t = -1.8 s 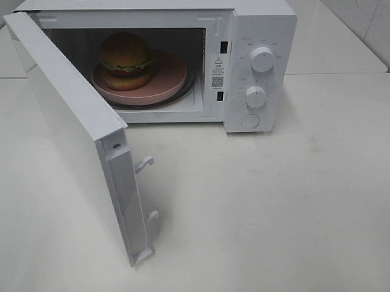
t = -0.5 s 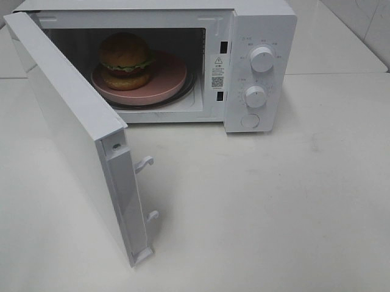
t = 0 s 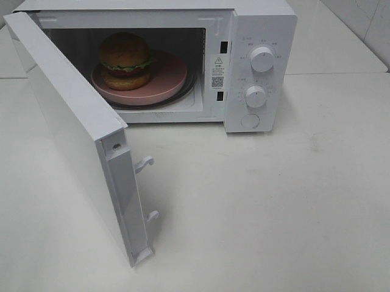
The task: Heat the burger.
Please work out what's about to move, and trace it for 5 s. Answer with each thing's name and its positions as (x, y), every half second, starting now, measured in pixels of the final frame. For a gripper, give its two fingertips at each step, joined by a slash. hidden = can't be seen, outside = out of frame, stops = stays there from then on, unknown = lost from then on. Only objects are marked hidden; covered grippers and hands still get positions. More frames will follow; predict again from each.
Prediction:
white microwave door: (77, 129) (77, 129) (77, 129) (77, 129) (77, 129) (77, 129) (77, 129) (77, 129) (87, 125) (103, 115) (124, 96)
left gripper: outside outside outside outside outside outside outside outside (34, 135)/(37, 140) (85, 105)/(89, 108) (130, 82)/(135, 84)

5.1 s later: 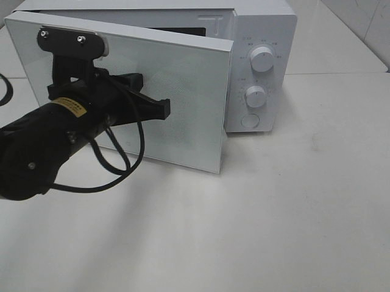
white microwave door: (126, 92) (130, 80) (130, 76) stops
left gripper: (136, 79)/(141, 81) (163, 60)/(169, 61) (185, 57)/(191, 58) (195, 57)/(200, 58) (194, 60)/(199, 61) (189, 109)/(194, 112) (119, 138)/(124, 138) outside outside outside outside

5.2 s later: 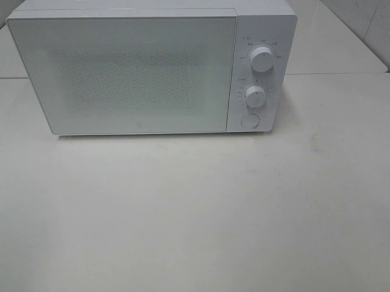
right gripper: outside outside outside outside outside outside outside (339, 71)/(364, 62) (297, 96)/(332, 94) (277, 110)/(314, 110) (263, 105)/(301, 105)

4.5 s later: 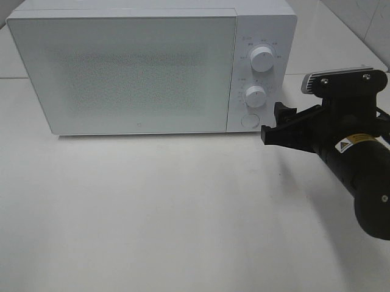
right gripper: (277, 110)/(314, 110) (263, 105)/(301, 105) (249, 101)/(287, 101) (236, 96)/(274, 96) (240, 96)/(270, 96) (244, 96)/(266, 96) (245, 96)/(265, 96) (246, 92)/(264, 100) (251, 87)/(260, 105) (256, 87)/(254, 107) (258, 87)/(250, 107)

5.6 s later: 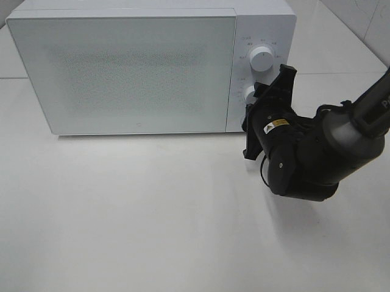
right gripper: (258, 87)/(250, 107) (250, 85)/(243, 112) (252, 86)/(249, 122) (259, 93)/(242, 116) (250, 135)/(251, 144) (250, 179)/(271, 177) (300, 192)/(315, 198) (350, 205)/(359, 218) outside outside outside

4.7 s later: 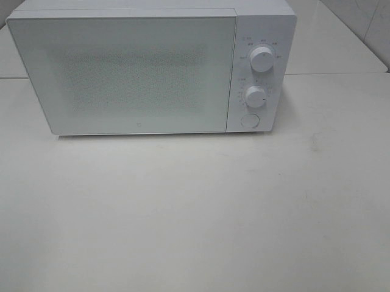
right gripper: outside outside outside outside (378, 75)/(383, 66) (346, 69)/(370, 57) (311, 90)/(333, 83) (278, 117)/(292, 114) (251, 135)/(260, 136) (257, 123)/(266, 122) (266, 120)/(270, 124)

